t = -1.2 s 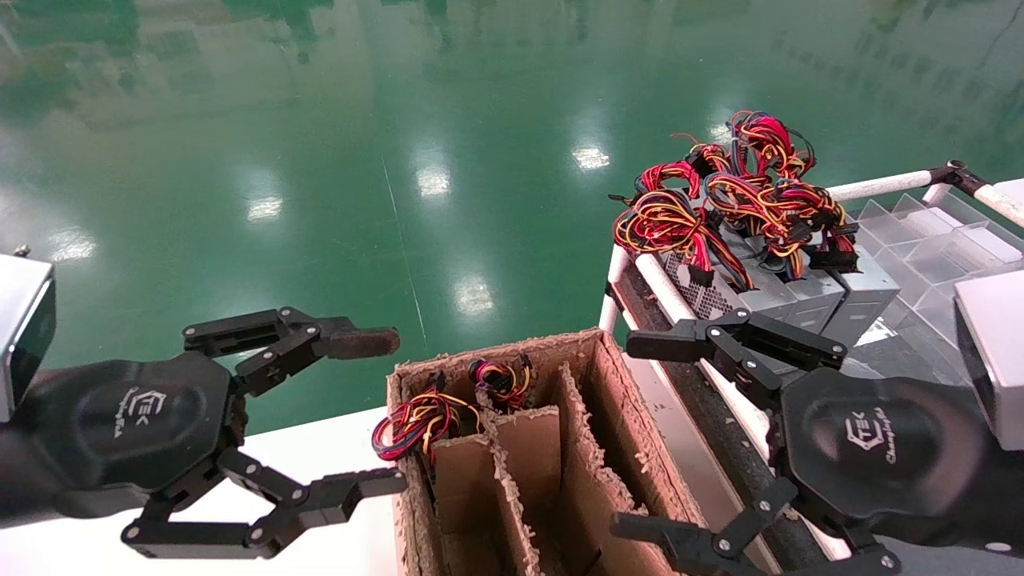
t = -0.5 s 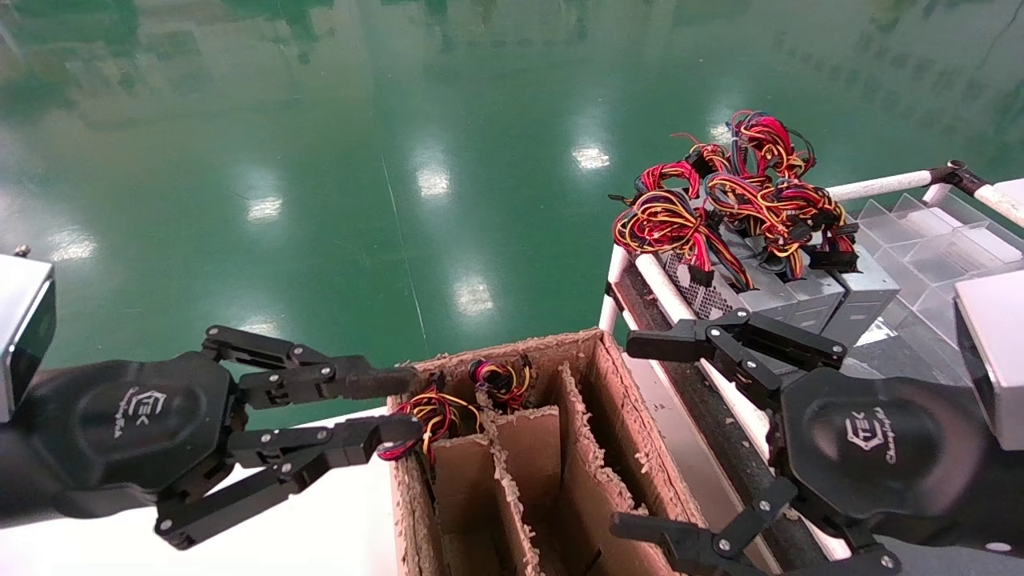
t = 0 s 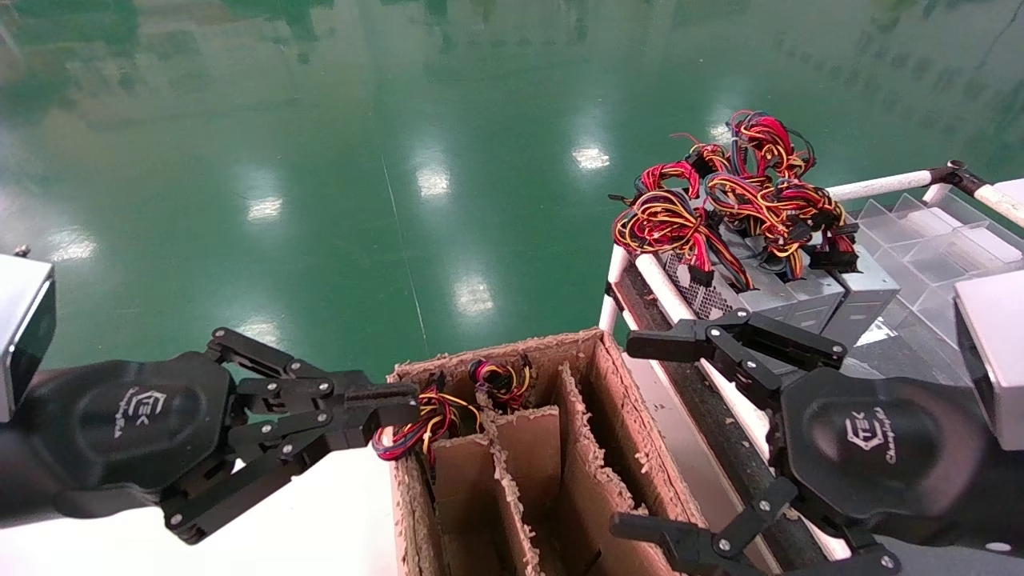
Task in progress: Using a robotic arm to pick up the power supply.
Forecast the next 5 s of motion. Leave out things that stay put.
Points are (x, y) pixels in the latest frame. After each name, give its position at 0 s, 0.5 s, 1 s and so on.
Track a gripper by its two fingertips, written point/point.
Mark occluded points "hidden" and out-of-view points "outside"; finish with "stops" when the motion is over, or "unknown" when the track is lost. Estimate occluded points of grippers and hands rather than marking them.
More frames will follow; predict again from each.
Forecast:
grey power supply with coloured cables: (509, 410) (509, 410) (509, 410) (509, 410) (509, 410) (509, 410) (509, 410) (509, 410) (510, 406) (530, 378) (556, 345)
robot's left gripper: (420, 412)/(420, 393) (419, 420)/(419, 386) (411, 454)/(410, 359) (392, 489)/(394, 335) (385, 500)/(388, 329) stops
robot's right gripper: (617, 522)/(626, 377) (617, 522)/(626, 377) (621, 473)/(635, 356) (597, 438)/(615, 344) (543, 428)/(566, 352) (506, 416)/(530, 352) (490, 401)/(513, 341) (484, 396)/(502, 348) (481, 387)/(489, 363) (475, 372)/(479, 363) (508, 294)/(512, 285)

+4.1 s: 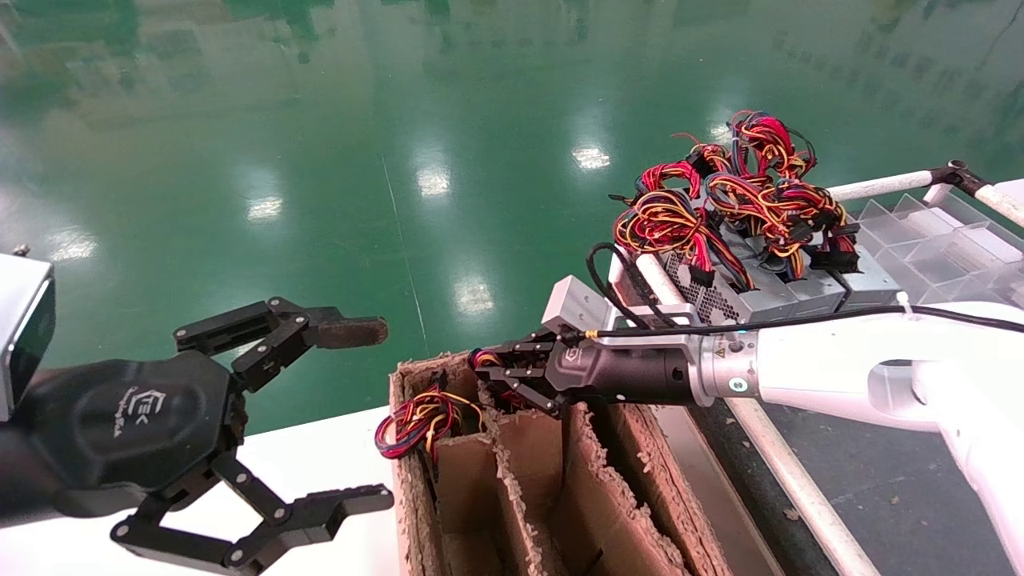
grey power supply with coloured cables: (510, 405) (536, 372) (561, 339) (603, 312) (712, 312) (820, 312) (853, 343) (817, 356) (796, 347) stops
robot's right gripper: (481, 384)/(488, 366) (476, 364)/(479, 355) (521, 272)/(524, 263) (601, 195)/(605, 184) (711, 175)/(716, 163) (860, 179)/(868, 168) (896, 231)/(904, 221) (831, 264)/(838, 256) (805, 255)/(812, 247) (794, 263)/(805, 250) (797, 285)/(824, 254)

